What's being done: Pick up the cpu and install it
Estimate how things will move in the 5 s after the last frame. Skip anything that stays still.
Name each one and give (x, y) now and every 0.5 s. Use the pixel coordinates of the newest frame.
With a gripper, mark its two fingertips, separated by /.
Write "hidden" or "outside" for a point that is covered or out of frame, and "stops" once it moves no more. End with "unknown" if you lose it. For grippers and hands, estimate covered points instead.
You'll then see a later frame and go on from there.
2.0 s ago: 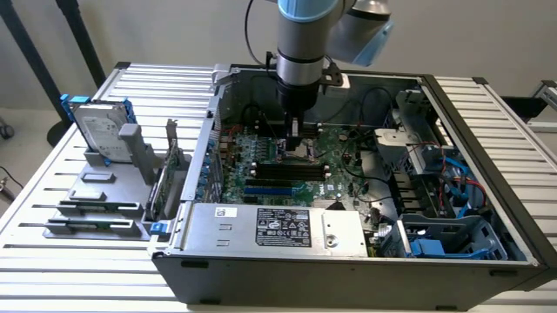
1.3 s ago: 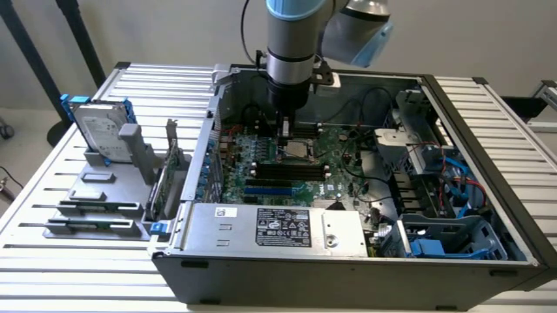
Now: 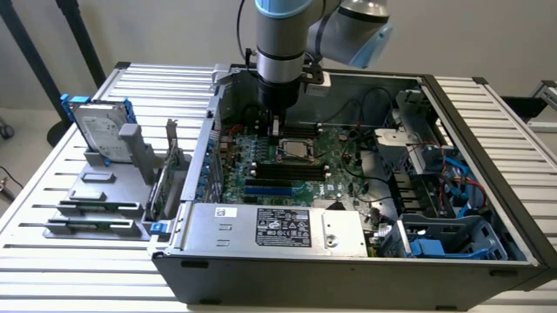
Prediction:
gripper: (274, 143)/(274, 143) (274, 143)/(274, 143) (274, 143)/(274, 143) (274, 143)/(274, 143) (280, 142)/(280, 142) (291, 137)/(291, 137) (302, 130)/(302, 130) (314, 125)/(314, 125) (325, 124)/(325, 124) (336, 125)/(336, 125) (344, 127)/(344, 127)

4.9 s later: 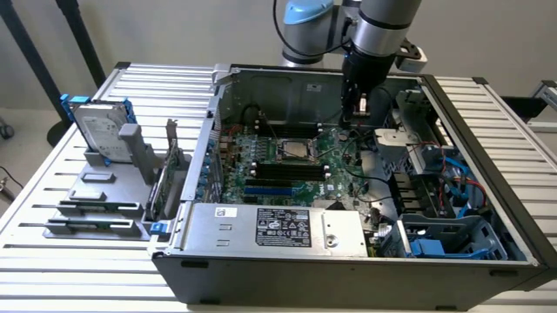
metal CPU socket lever: (323, 134) (323, 134) (323, 134) (322, 134) (321, 133) (320, 133) (318, 133) (315, 132) (313, 132) (311, 131) (308, 130)
gripper: (343, 126)/(343, 126) (345, 131)/(345, 131) (345, 135)/(345, 134) (345, 138)/(345, 137) (344, 140)/(343, 139) (337, 139)/(337, 139) (333, 139)/(333, 138) (328, 138)/(328, 138) (322, 138)/(322, 137) (317, 137)/(317, 137) (312, 137)/(312, 137)

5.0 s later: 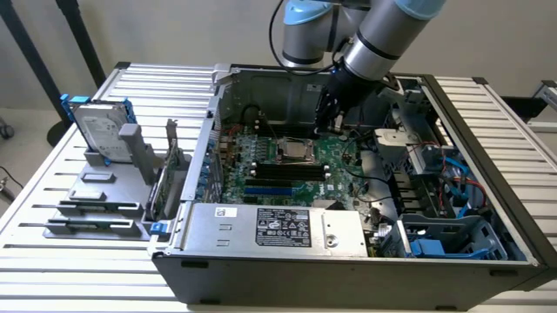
metal CPU socket lever: (308, 130) (305, 131) (301, 132) (298, 134) (296, 135) (294, 137) (294, 138) stops
gripper: (312, 137)/(312, 137) (305, 138)/(305, 138) (296, 139)/(296, 139) (286, 139)/(286, 139) (281, 141)/(281, 141) (280, 141)/(280, 141) (279, 142)/(279, 142) (279, 143)/(279, 143) stops

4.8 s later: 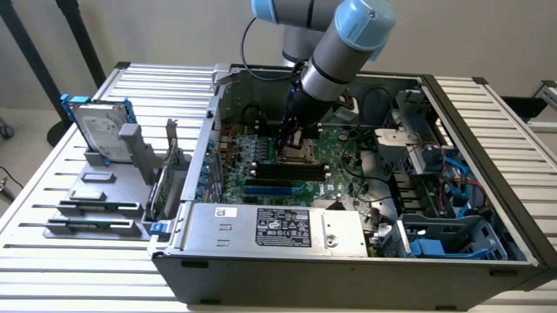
gripper: (278, 147)/(278, 147) (278, 147)/(278, 147) (276, 145)/(276, 144) (272, 143)/(272, 143) (269, 141)/(269, 141) (268, 141)/(268, 141) (268, 141)/(268, 141) (268, 141)/(268, 141) (267, 141)/(267, 141) (263, 140)/(263, 140) (262, 139)/(262, 138)

